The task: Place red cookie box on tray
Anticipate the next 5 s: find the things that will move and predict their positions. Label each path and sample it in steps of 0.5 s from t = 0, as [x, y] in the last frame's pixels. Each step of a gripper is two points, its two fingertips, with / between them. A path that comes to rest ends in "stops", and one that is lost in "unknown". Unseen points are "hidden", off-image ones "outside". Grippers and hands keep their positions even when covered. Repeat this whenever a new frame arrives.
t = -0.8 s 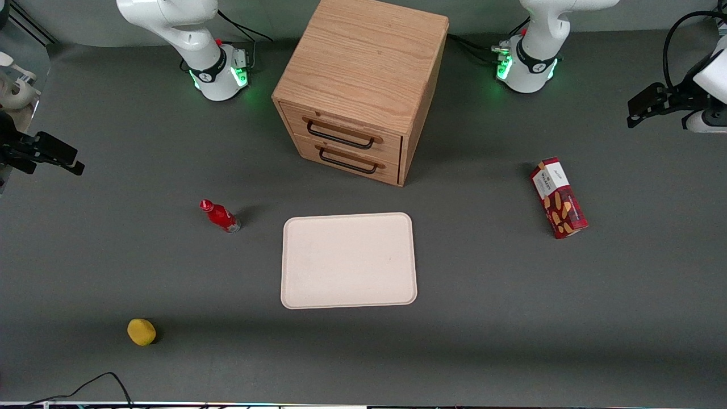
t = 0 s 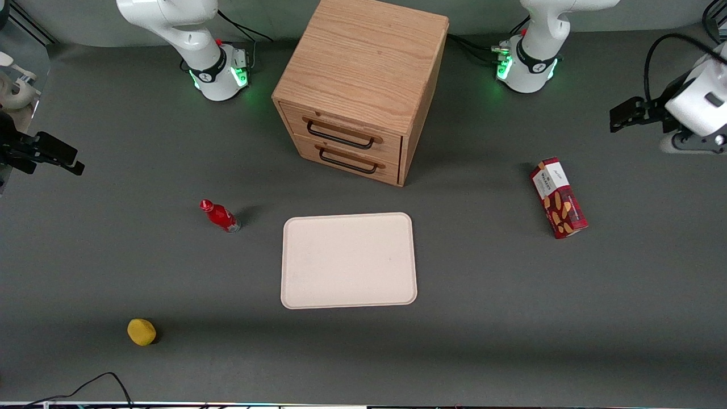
red cookie box: [559, 198] [559, 198] [559, 198] [559, 198] [559, 198] [561, 194] [575, 176] [578, 155] [495, 180] [439, 203] [410, 222]
gripper: [613, 128]/[662, 128] [582, 163]/[621, 161] [559, 186]/[593, 182] [549, 197]/[579, 193] [548, 198]/[569, 194] [554, 197]/[562, 196] [567, 179]/[573, 178] [594, 139]/[601, 138] [500, 158]/[508, 156] [418, 218]/[424, 215] [378, 236]/[384, 233]

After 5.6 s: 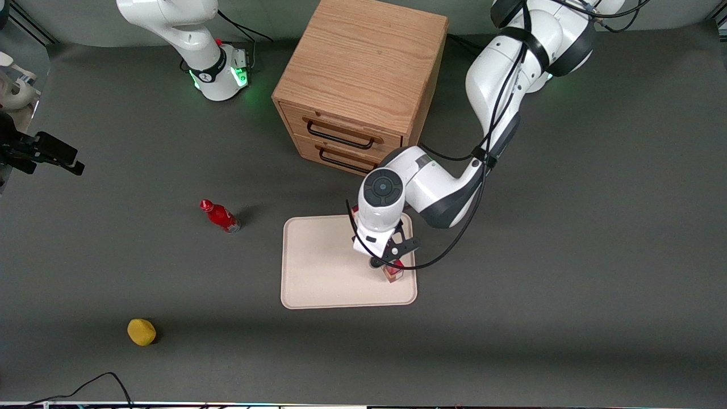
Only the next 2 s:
gripper: [374, 242]/[379, 239] [379, 250]/[384, 248] [378, 251]/[383, 249] [372, 254]/[393, 247] [395, 245]/[429, 234]

